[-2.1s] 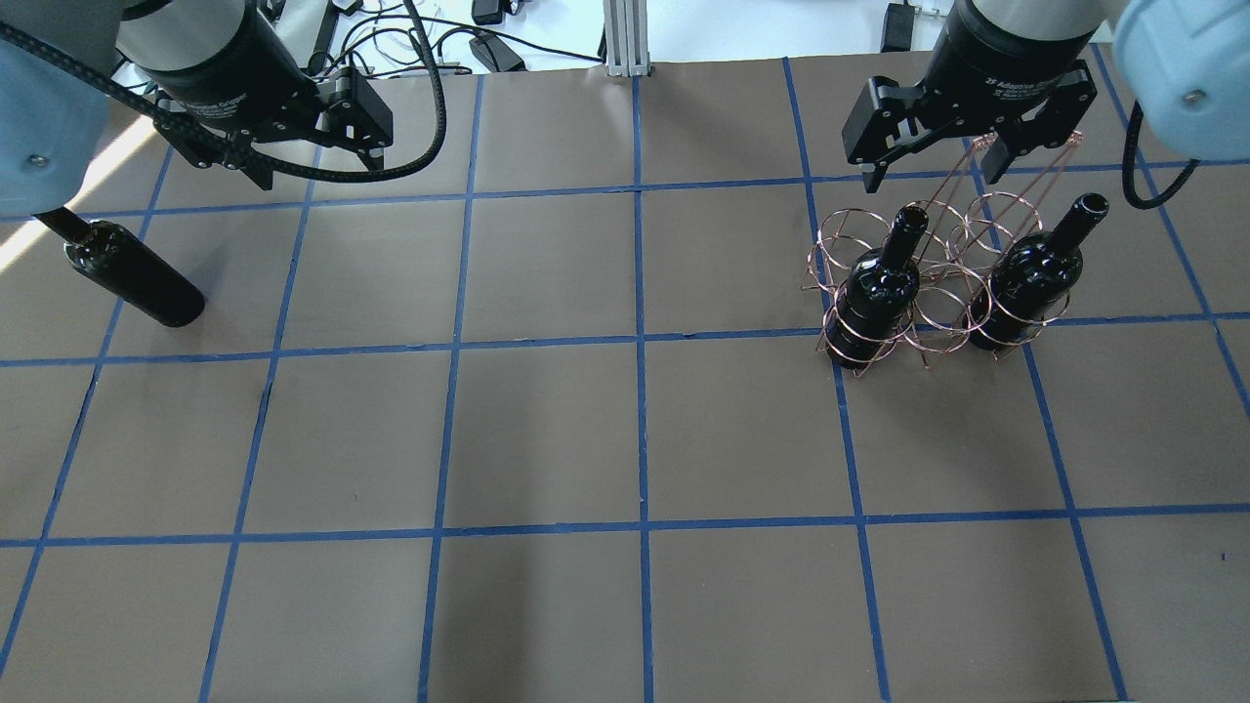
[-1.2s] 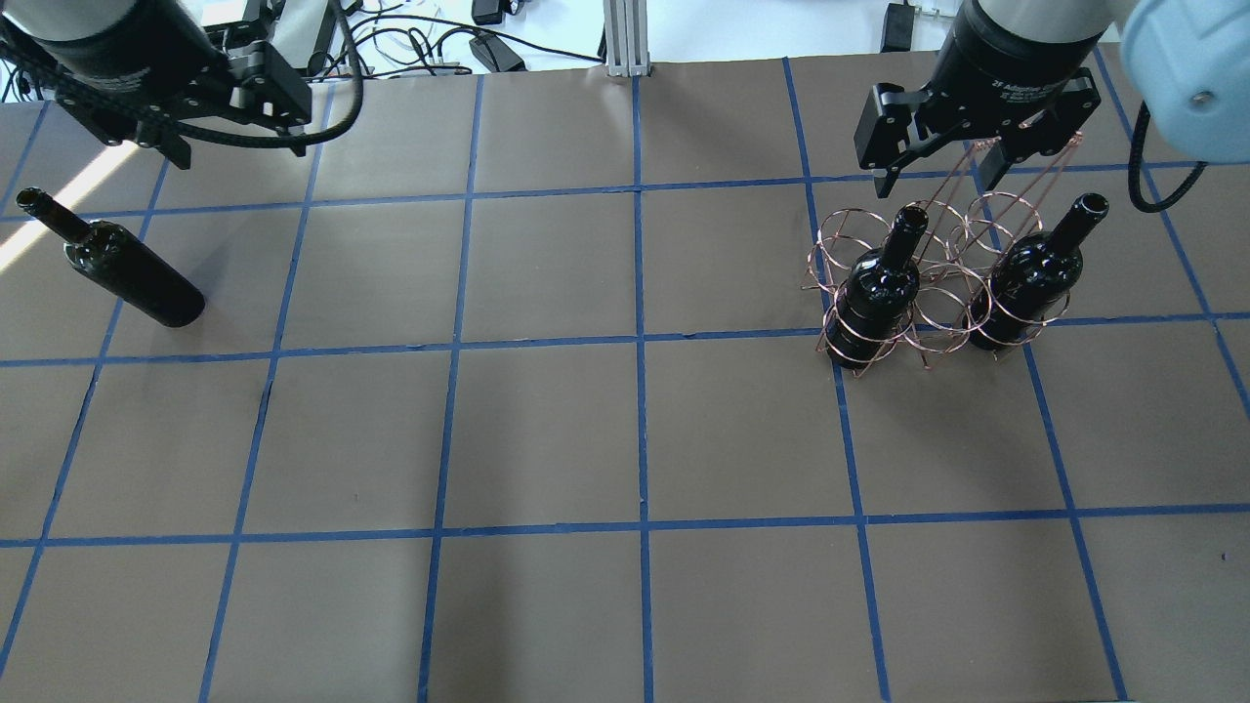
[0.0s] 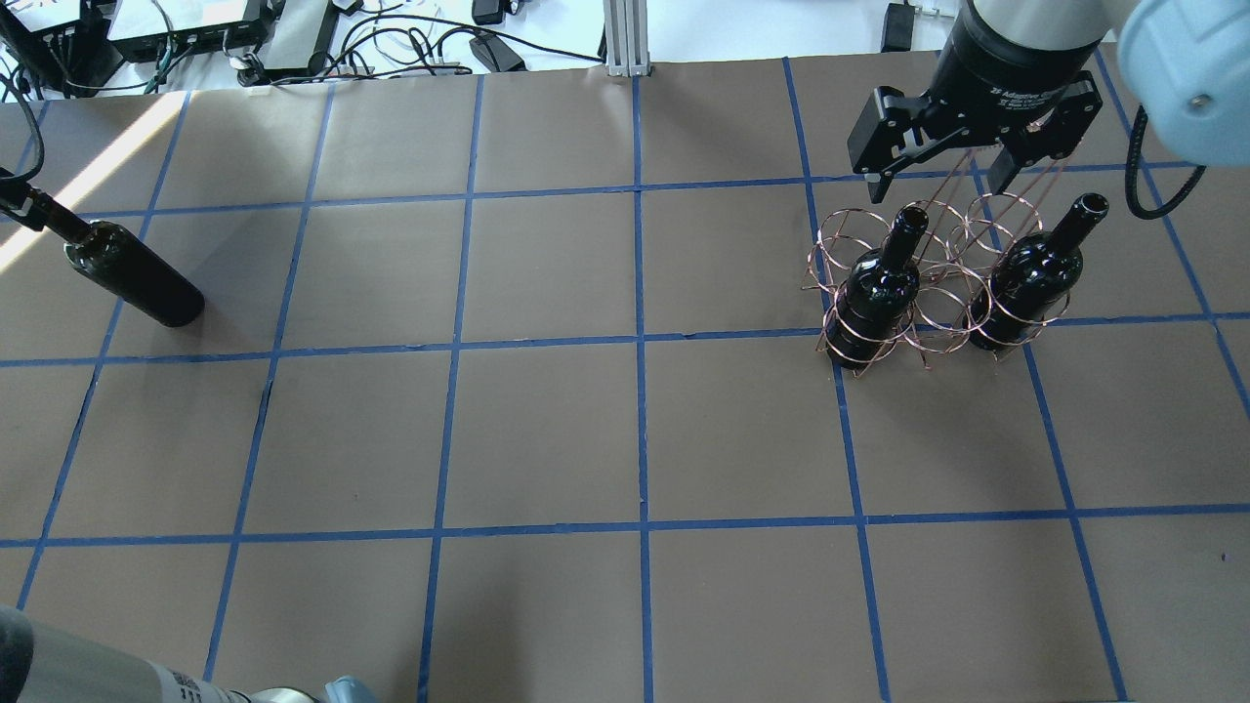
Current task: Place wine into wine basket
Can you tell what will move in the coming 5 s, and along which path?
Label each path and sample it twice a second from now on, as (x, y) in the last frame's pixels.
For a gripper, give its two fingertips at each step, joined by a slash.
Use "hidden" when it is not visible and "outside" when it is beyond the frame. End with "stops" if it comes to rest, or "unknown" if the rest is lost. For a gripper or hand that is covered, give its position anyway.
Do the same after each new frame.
dark wine bottle: (125, 268) (125, 268) (125, 268) (125, 268) (116, 259) (172, 280) (237, 305) (338, 342) (450, 387) (453, 408) (455, 428)
robot's left gripper: outside/(16, 217) (8, 207)/(77, 208) (11, 215)/(81, 220) (15, 211)/(65, 216) (22, 203)/(49, 206) (28, 205)/(56, 209) (115, 240)/(145, 241) (251, 286)/(284, 280) (417, 370)/(450, 362) (425, 408)/(459, 400) (401, 395)/(434, 387)

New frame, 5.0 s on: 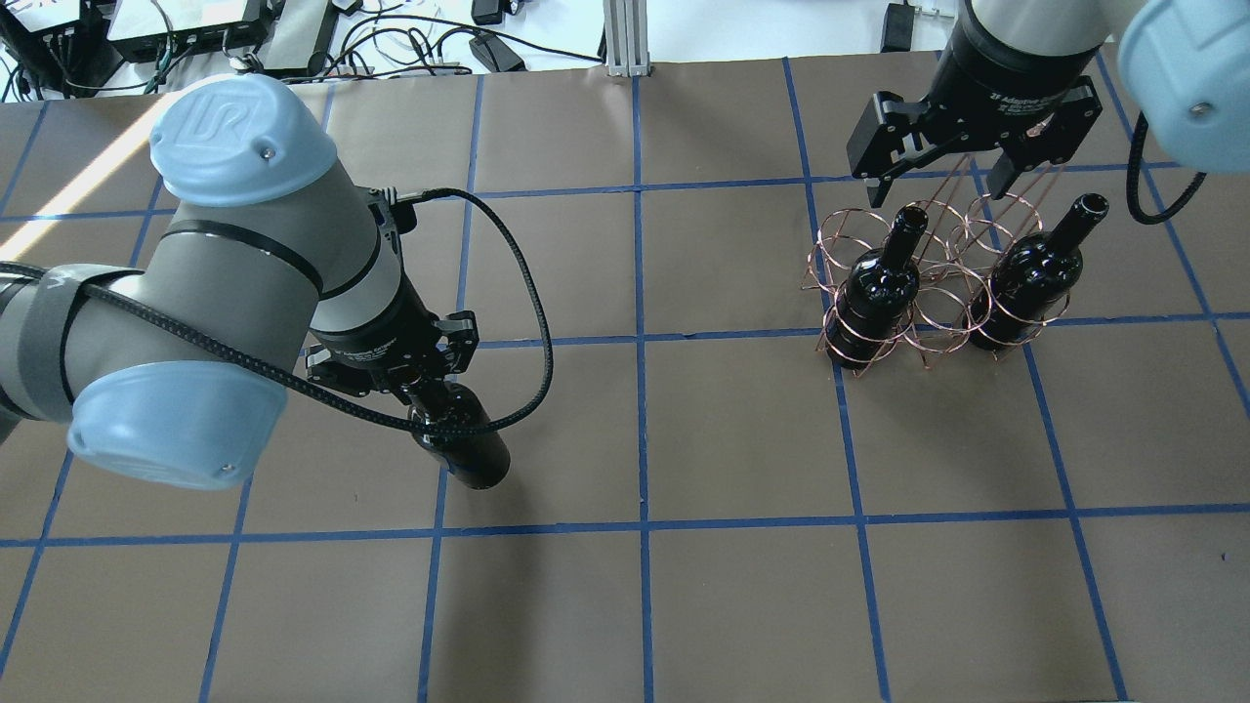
dark wine bottle: (455, 428) (459, 433) (472, 440) (484, 453) (484, 451) (484, 451) (484, 451) (484, 451) hidden hidden hidden
robot's left gripper: (401, 395)/(434, 387) (406, 399)/(439, 391) (416, 402)/(448, 393) (420, 404)/(457, 394) (346, 326)/(446, 298) (189, 243)/(304, 211) (91, 247)/(212, 215) outside/(73, 234) outside/(60, 236) stops
robot's right gripper: (877, 197)/(988, 190) (877, 204)/(988, 196) (877, 207)/(988, 199) (877, 208)/(988, 201) (866, 212)/(977, 204) (730, 250)/(838, 249) (573, 317)/(676, 321) (486, 382)/(591, 389) (404, 396)/(507, 407) (396, 418)/(492, 426) (423, 425)/(506, 430)

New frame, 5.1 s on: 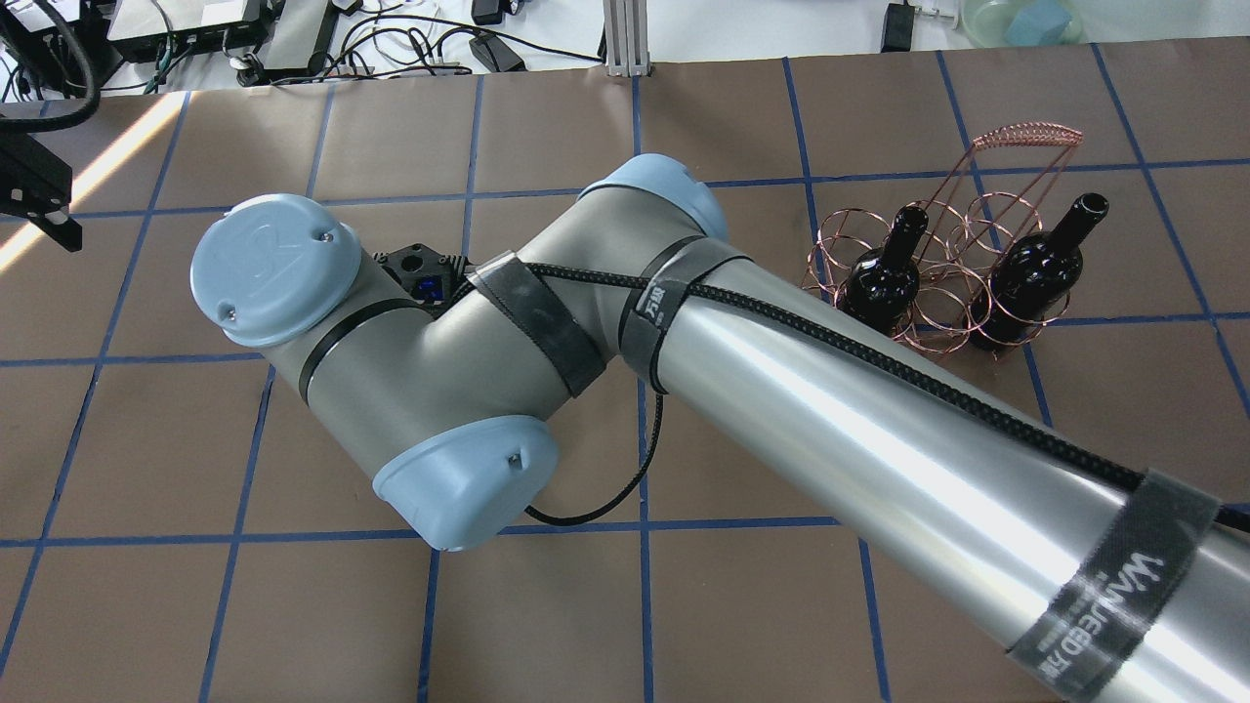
dark wine bottle: hidden hidden hidden hidden (810, 318) (858, 302) (937, 274) (1005, 249) (982, 242) stops
robot's left gripper: outside/(58, 241) outside/(59, 244) outside/(61, 246) outside/(86, 253) (89, 287)/(216, 261) (202, 300)/(319, 284) (224, 226)/(336, 212) (262, 191)/(368, 173) (272, 197)/(380, 187) (272, 196)/(381, 186) (265, 186)/(375, 178)
robot's right gripper: (425, 425)/(506, 430) (439, 428)/(499, 429) (454, 423)/(485, 423) (491, 362)/(526, 361) (695, 298)/(734, 292) (922, 242)/(962, 229) (1039, 218)/(1076, 203) (1030, 191)/(1064, 176) (1007, 186)/(1039, 171) stops

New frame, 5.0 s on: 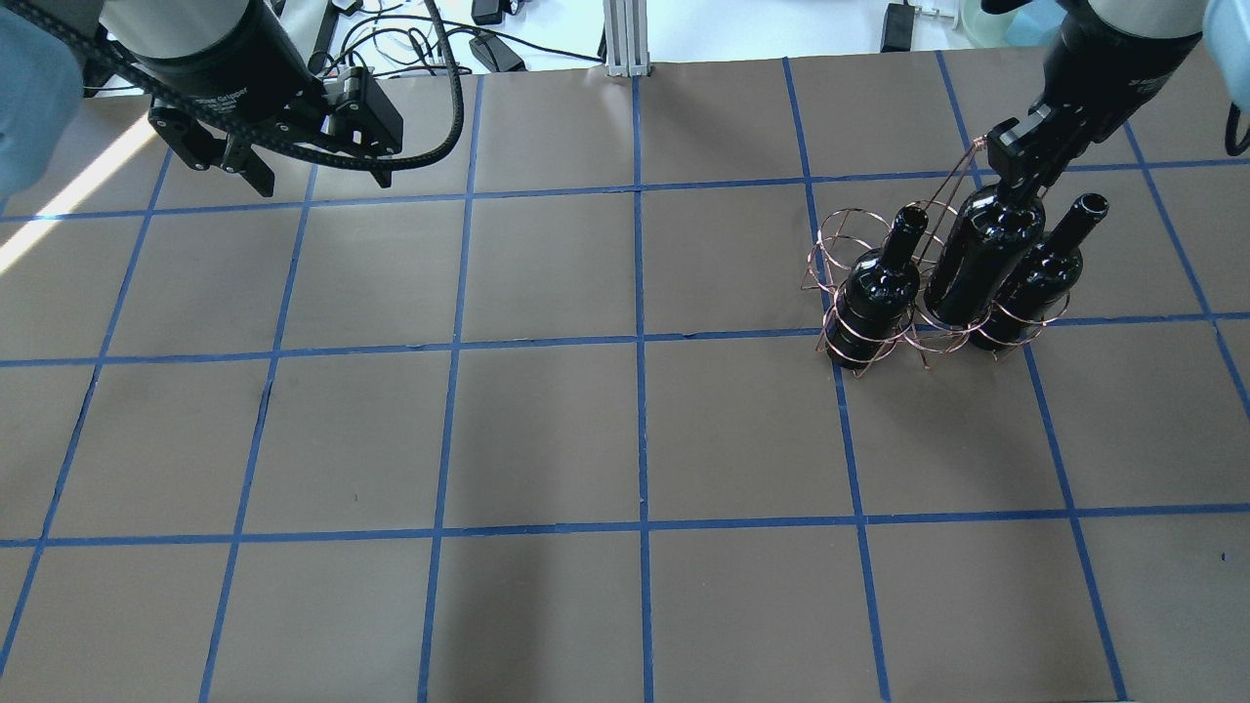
dark wine bottle: (984, 248) (983, 250) (977, 261) (973, 272) (966, 280) (959, 289) stops
robot's left gripper: (265, 186)/(375, 178) (261, 184)/(372, 176) (259, 187)/(370, 179) (260, 190)/(370, 182) (259, 190)/(370, 182) (237, 179)/(348, 167) (222, 173)/(333, 160) stops
robot's right gripper: (1011, 192)/(1041, 178) (1007, 198)/(1037, 184) (997, 211)/(1026, 197) (993, 221)/(1020, 208) (979, 231)/(1006, 219) (974, 243)/(1001, 231) (974, 248)/(1002, 236) (969, 241)/(1013, 224) (960, 192)/(1049, 169) (888, 201)/(995, 188) (878, 206)/(989, 194)

